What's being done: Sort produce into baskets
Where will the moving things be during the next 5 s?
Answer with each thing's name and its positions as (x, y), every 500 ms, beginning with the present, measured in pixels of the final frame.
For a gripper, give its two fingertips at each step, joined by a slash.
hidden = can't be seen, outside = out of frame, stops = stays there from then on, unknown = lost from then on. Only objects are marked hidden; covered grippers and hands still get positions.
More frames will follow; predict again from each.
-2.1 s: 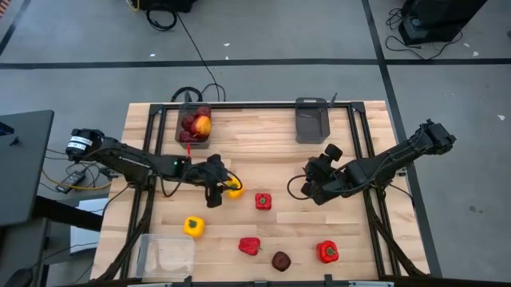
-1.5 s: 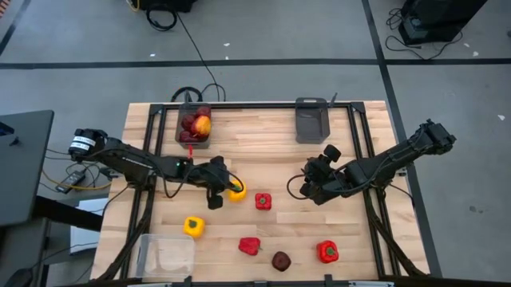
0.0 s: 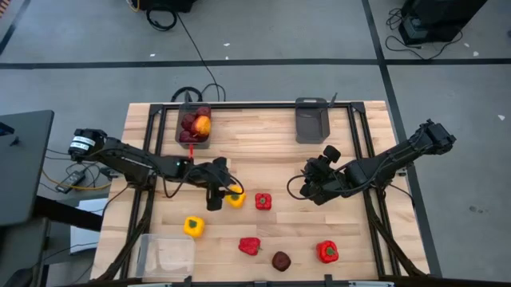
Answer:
yellow bell pepper: (235, 196) (232, 199) (233, 199) (235, 196) (237, 195) (237, 195) (222, 197) (196, 220) (184, 249) (176, 260) (180, 256)
robot's left gripper: (236, 184)/(236, 193) (235, 191)/(233, 200) (236, 179)/(235, 189) (238, 187)/(238, 197) (239, 189)/(238, 198) (238, 193)/(238, 195) (226, 184)/(226, 185) (192, 209)/(192, 210) (182, 259)/(182, 260) (173, 256)/(174, 256) (176, 251)/(178, 254)
robot's right gripper: (302, 171)/(307, 161) (300, 170)/(306, 161) (297, 170)/(303, 161) (293, 166)/(299, 158) (292, 164)/(299, 156) (292, 165)/(299, 156) (292, 165)/(299, 157) (292, 167)/(299, 159) (291, 164)/(298, 155) (288, 156)/(295, 147) (288, 156)/(295, 148)

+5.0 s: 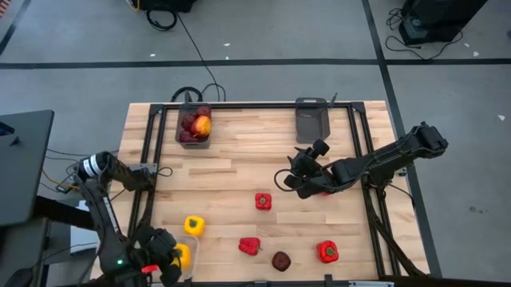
yellow bell pepper: (194, 226) (194, 226) (194, 226) (194, 226) (194, 226) (195, 226) (194, 226) (195, 226) (196, 227) (198, 225) (190, 217)
robot's left gripper: (176, 251)/(178, 254) (178, 221)/(185, 228) (187, 211)/(193, 218) (190, 218)/(196, 225) (190, 217)/(195, 224) (193, 219)/(194, 220) (193, 216)/(194, 217) (195, 217)/(197, 224) (194, 220)/(195, 228) (194, 223)/(194, 225) (185, 216)/(185, 217)
robot's right gripper: (288, 156)/(295, 148) (289, 158)/(295, 150) (289, 167)/(295, 158) stops

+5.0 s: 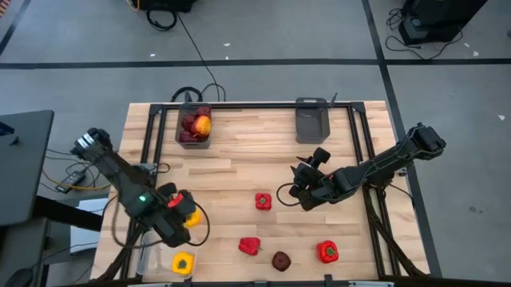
yellow bell pepper: (190, 217) (162, 251) stops
small red bell pepper: (263, 202) (263, 202) (263, 202) (263, 202) (263, 202) (263, 202) (263, 200) (281, 169) (312, 120) (313, 120) (308, 116)
robot's left gripper: (185, 216)/(185, 217) (157, 249)/(158, 250) (154, 240)/(158, 248) (192, 205)/(195, 215) (234, 189)/(235, 199) (244, 180)/(245, 189) (239, 167)/(242, 176) (238, 161)/(242, 170) stops
robot's right gripper: (292, 166)/(297, 157) (292, 164)/(298, 156) (291, 165)/(296, 156) (272, 186)/(274, 175) (261, 204)/(261, 193) (261, 205)/(261, 197) (261, 199)/(261, 199) (270, 172)/(270, 172) (313, 117)/(313, 117) (313, 116)/(315, 115) (294, 130)/(297, 125)

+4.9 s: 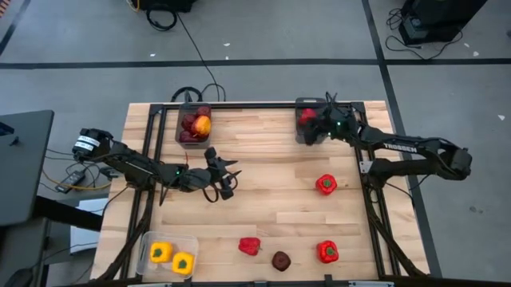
red bell pepper: (326, 184) (326, 184) (326, 184) (326, 185) (326, 185) (324, 186) (324, 185) (324, 163) (325, 140) (322, 126) (313, 126)
robot's left gripper: (238, 162)/(242, 171) (243, 177)/(244, 187) stops
robot's right gripper: (301, 122)/(305, 118) (286, 165)/(287, 159) (309, 178)/(312, 172) (325, 189)/(326, 177) (326, 191)/(328, 180) (325, 188)/(327, 180) (324, 187)/(326, 180) (325, 184)/(326, 183) (323, 148)/(323, 147) (320, 112)/(320, 111) (320, 111)/(325, 107)

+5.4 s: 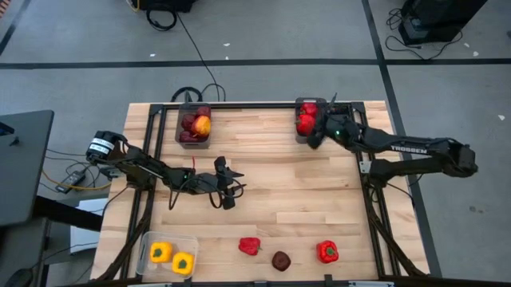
red bell pepper: (327, 252) (327, 252) (327, 252) (327, 252) (327, 252) (327, 253) (327, 253) (327, 253) (325, 241) (320, 213) (316, 184)
robot's right gripper: (308, 123)/(317, 113) (300, 175)/(302, 164) (308, 212)/(309, 202) (325, 249)/(328, 239) (333, 256)/(336, 247) (333, 255)/(335, 247) (332, 254)/(334, 248) (331, 256)/(333, 249) (333, 257)/(335, 247) (331, 255)/(333, 249) (325, 230)/(325, 229)

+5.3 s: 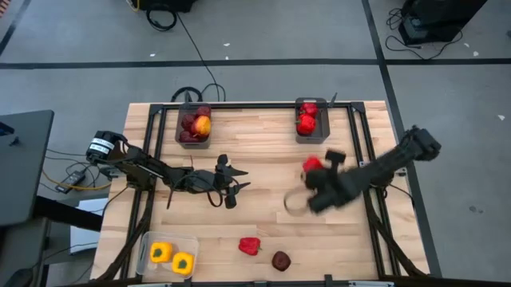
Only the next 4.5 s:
red bell pepper: (313, 167) (319, 119) stops
tapered red bell pepper: (249, 246) (249, 246) (249, 246) (249, 246) (249, 246) (249, 246) (249, 246) (250, 245) (251, 243) (255, 236)
robot's left gripper: (248, 173)/(251, 183) (247, 174)/(249, 184) (247, 175)/(249, 184) (246, 175)/(248, 184) (246, 175)/(248, 184) (246, 185)/(246, 195) (244, 216)/(241, 226) (242, 241)/(238, 253) (249, 230)/(245, 251) (256, 220)/(256, 241)
robot's right gripper: (319, 174)/(320, 172) (325, 118)/(326, 117) (321, 115)/(321, 115) (317, 117)/(322, 112) (310, 121)/(317, 114) (296, 162)/(301, 154) (275, 208)/(278, 199) (262, 247)/(263, 233) (258, 250)/(258, 226) (261, 245)/(262, 223)

